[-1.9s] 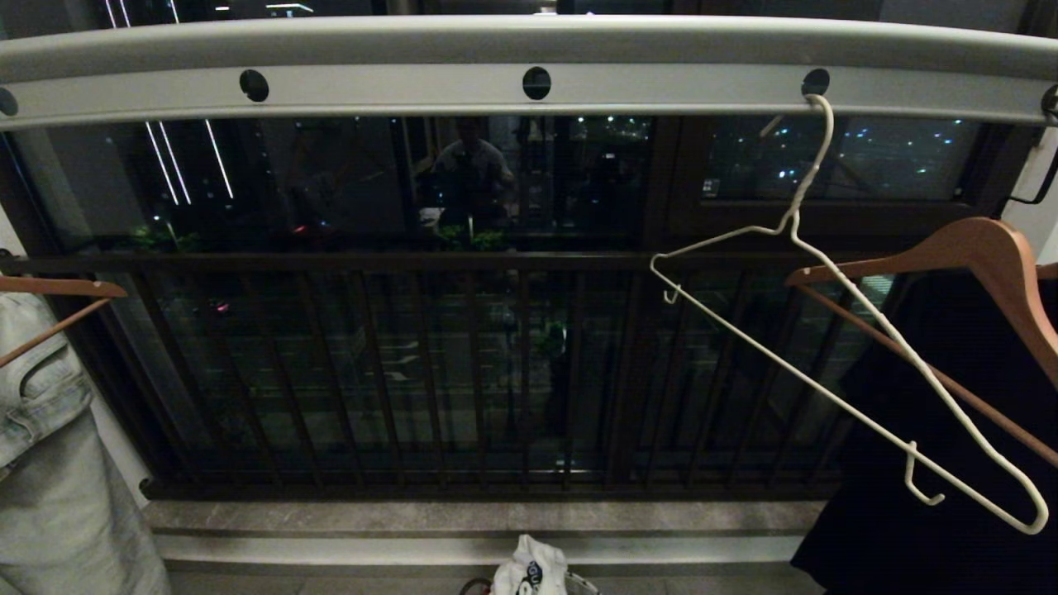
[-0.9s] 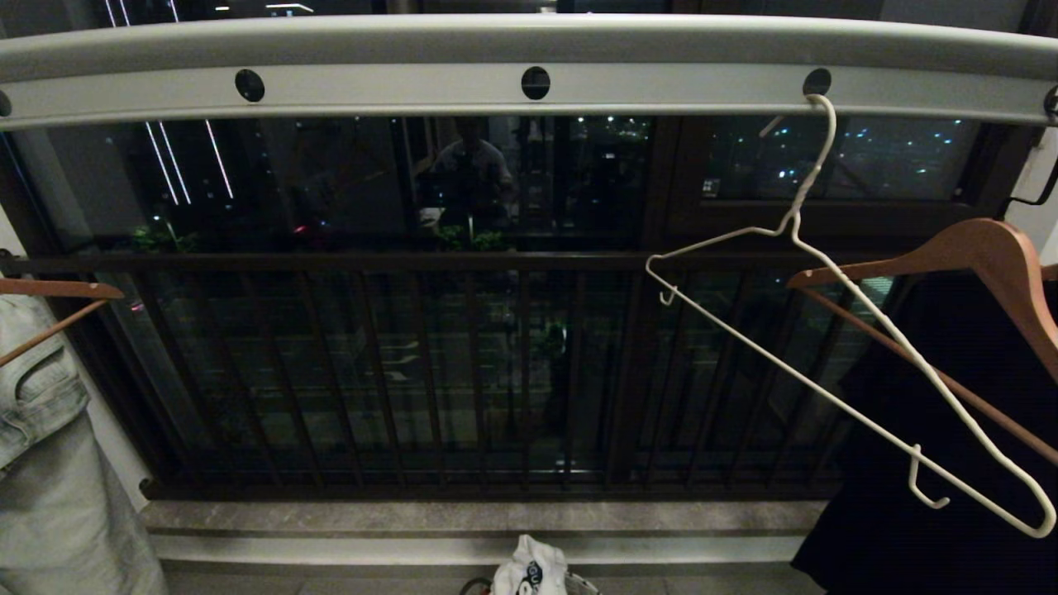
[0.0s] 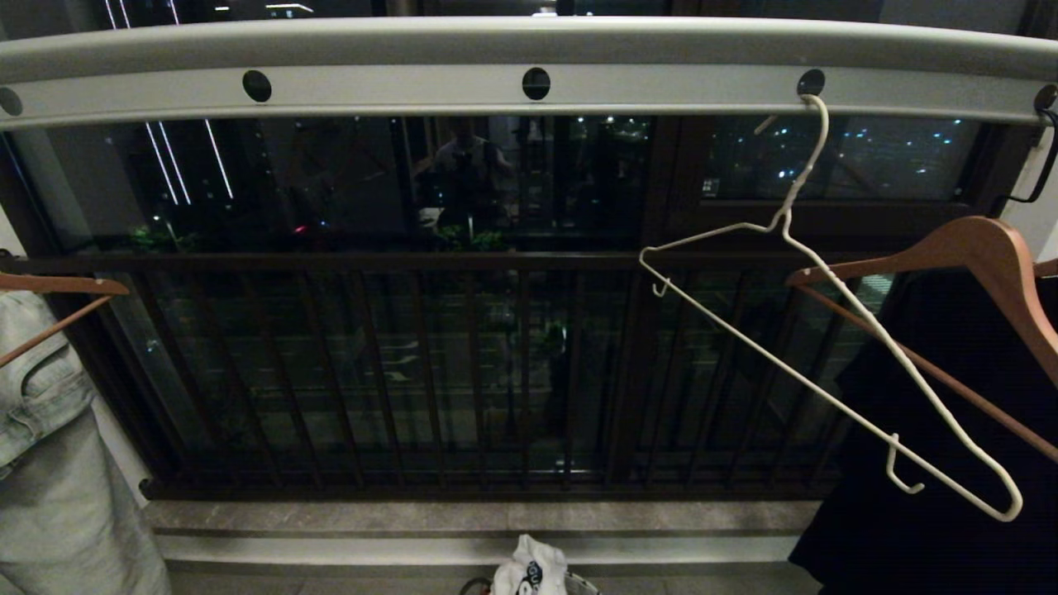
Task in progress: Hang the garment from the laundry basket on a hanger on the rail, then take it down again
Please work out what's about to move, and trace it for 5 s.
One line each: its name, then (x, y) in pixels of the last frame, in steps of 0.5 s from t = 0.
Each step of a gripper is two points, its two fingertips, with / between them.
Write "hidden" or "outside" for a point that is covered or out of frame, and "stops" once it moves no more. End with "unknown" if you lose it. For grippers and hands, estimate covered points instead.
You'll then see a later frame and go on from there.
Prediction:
white wire hanger: (827, 321) (803, 313) (805, 315) (808, 317) (796, 312) (746, 284) (759, 294) (782, 305) (793, 311) stops
robot's right gripper: outside outside (902, 185)/(904, 185) (811, 241)/(851, 234) (734, 238)/(804, 232) (720, 275)/(801, 264) (728, 316)/(814, 301) (742, 324)/(832, 307) (752, 328)/(844, 311) (765, 342)/(860, 324) (774, 353)/(869, 333)

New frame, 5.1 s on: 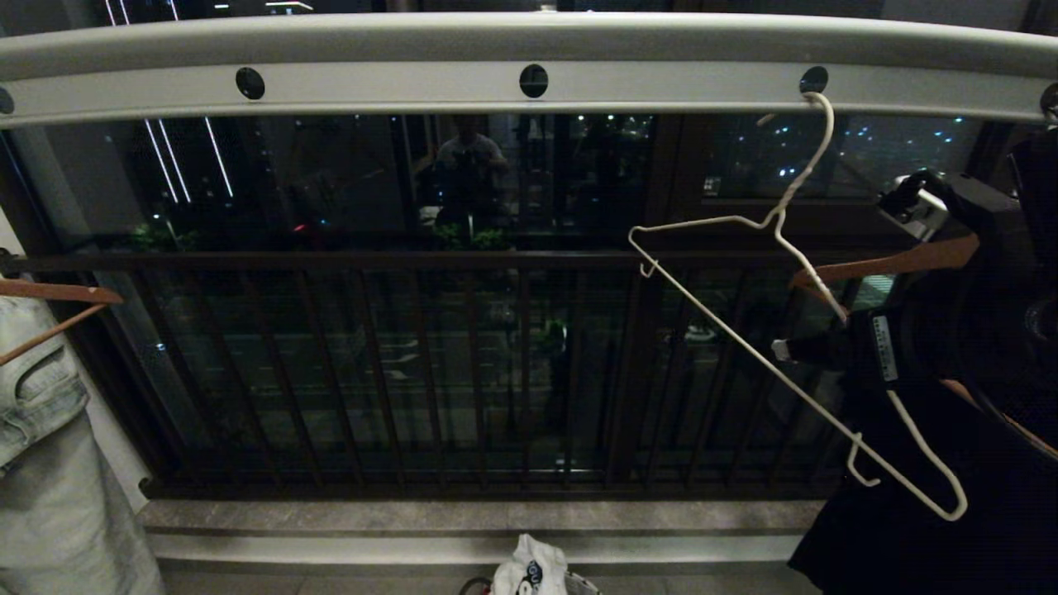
white wire hanger: (800, 314) (817, 305) (876, 273) (880, 282) (871, 298) (894, 291) (891, 268) (926, 240) (967, 245) (901, 333) (777, 388)
robot's right gripper: (779, 352)/(866, 333) (816, 338)/(831, 335) (826, 335)/(831, 334) (835, 333)/(839, 332) (843, 334)/(847, 333) (862, 326)/(866, 324) (873, 319)/(877, 318) (913, 305)/(917, 303) (980, 336)/(982, 333) (945, 449)/(945, 445) (808, 468)/(809, 464)

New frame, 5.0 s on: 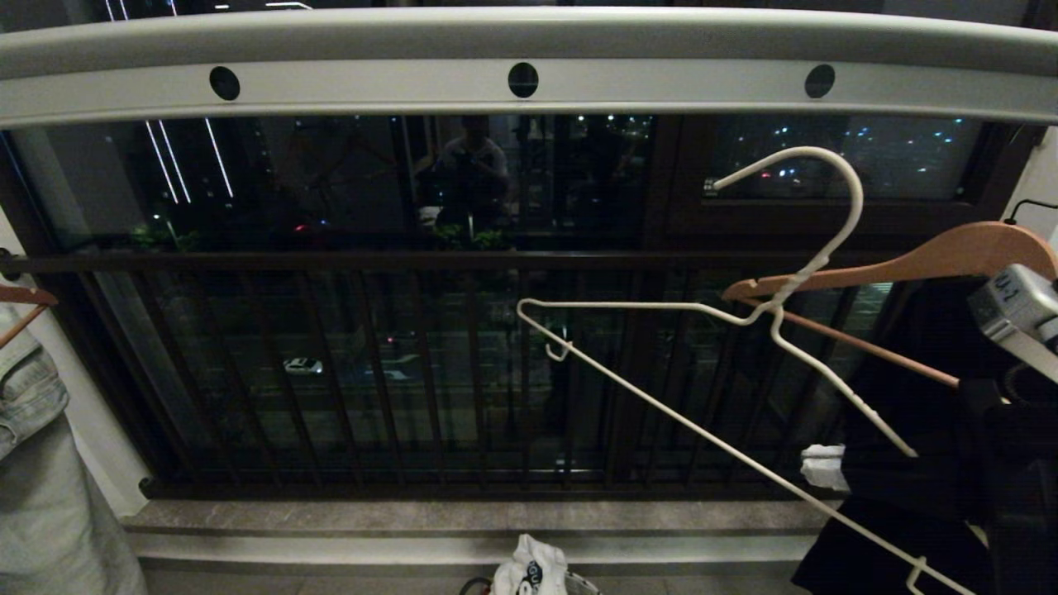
white wire hanger: (777, 388) (686, 429) (683, 425) (689, 418) (695, 411) (696, 408) (696, 407) (699, 409) stops
white printed T-shirt: (534, 592) (534, 592) (534, 592) (534, 592) (534, 592) (533, 588) (532, 584) (531, 577) (530, 569) (529, 557) (529, 542)
robot's right gripper: (808, 468)/(809, 464) (738, 510)/(738, 504) (733, 498)/(732, 493) (735, 490)/(734, 485) (741, 490)/(740, 485) (738, 485)/(738, 480) (739, 487)/(738, 482) (743, 489)/(742, 484) (747, 490)/(746, 485) stops

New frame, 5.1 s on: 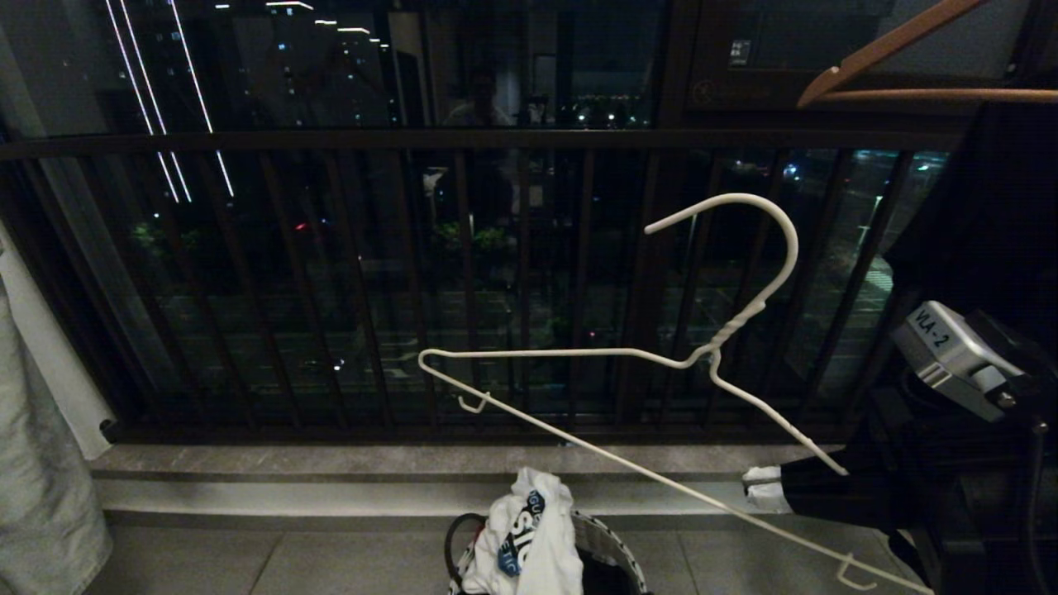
white wire hanger: (706, 407) (706, 407) (714, 408) (720, 404) (731, 390) (746, 397) (751, 382) (756, 353) (759, 347) (759, 343) (759, 333)
white printed T-shirt: (529, 540) (527, 523) (527, 504) (527, 495) stops
robot's right gripper: (752, 492)/(751, 487) (752, 490)/(751, 485) (759, 493)/(759, 488) (763, 492)/(763, 486) (767, 474)/(766, 469) (784, 486)/(784, 481) (784, 473)/(784, 468) (782, 445)/(782, 440) (784, 434)/(784, 429) (784, 430)/(785, 426) (775, 409)/(777, 405)

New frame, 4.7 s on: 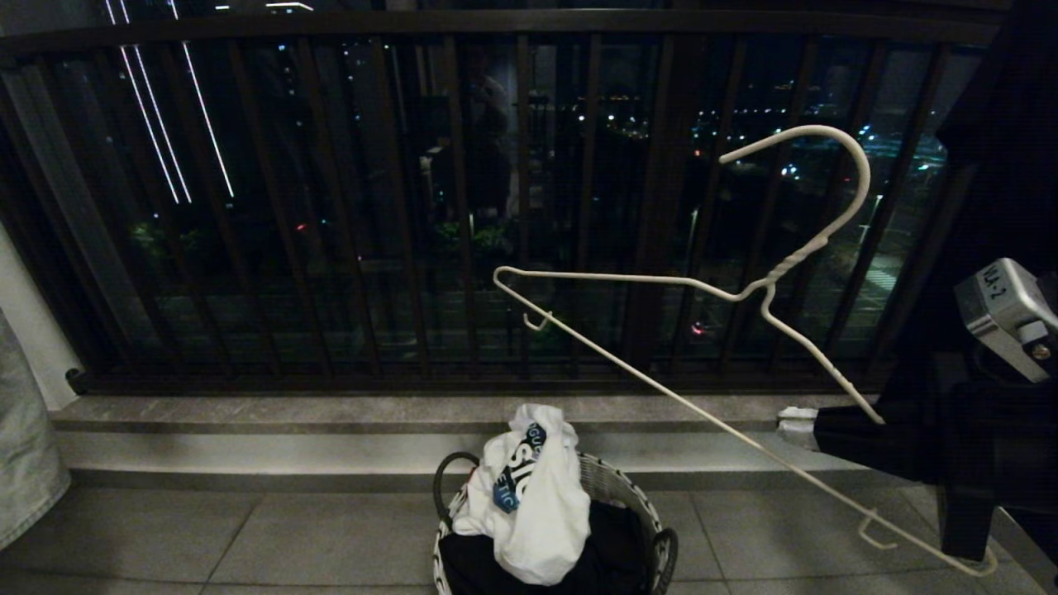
white wire hanger: (759, 342) (759, 329) (760, 316) (770, 306) (773, 302) (775, 299) stops
white printed T-shirt: (527, 494) (527, 494) (527, 494) (527, 494) (527, 494) (527, 494) (527, 482) (527, 467) (527, 451) (527, 437) (527, 425)
robot's right gripper: (783, 426)/(784, 422) (775, 410)/(776, 406) (782, 404)/(783, 400) (790, 398)/(791, 394) (792, 391)/(793, 387) stops

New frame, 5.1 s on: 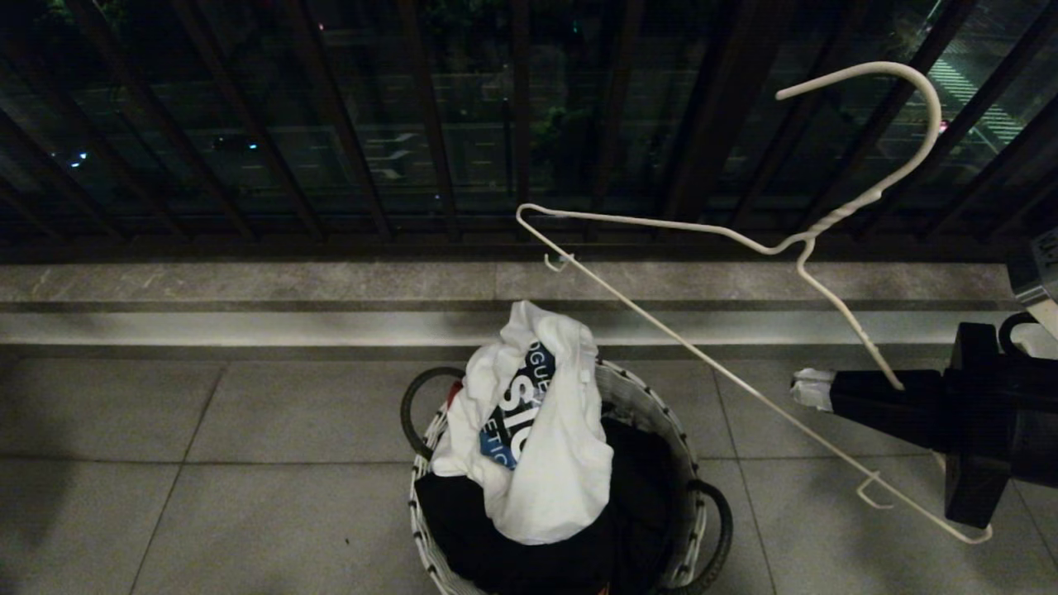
white wire hanger: (782, 294) (793, 274) (807, 260) (849, 213) (877, 182) stops
robot's left gripper: outside outside outside (109, 400)/(113, 402) (442, 326)/(445, 327) (540, 323)/(542, 323) (539, 334)/(576, 340) (531, 339)/(595, 351) (530, 335)/(585, 346) (547, 337)/(550, 338) (522, 347)/(525, 347)
robot's right gripper: (799, 392)/(800, 388) (806, 379)/(807, 375) (814, 371)/(816, 367) (856, 276)/(858, 274) (879, 247)/(881, 245) (863, 249)/(864, 248) stops

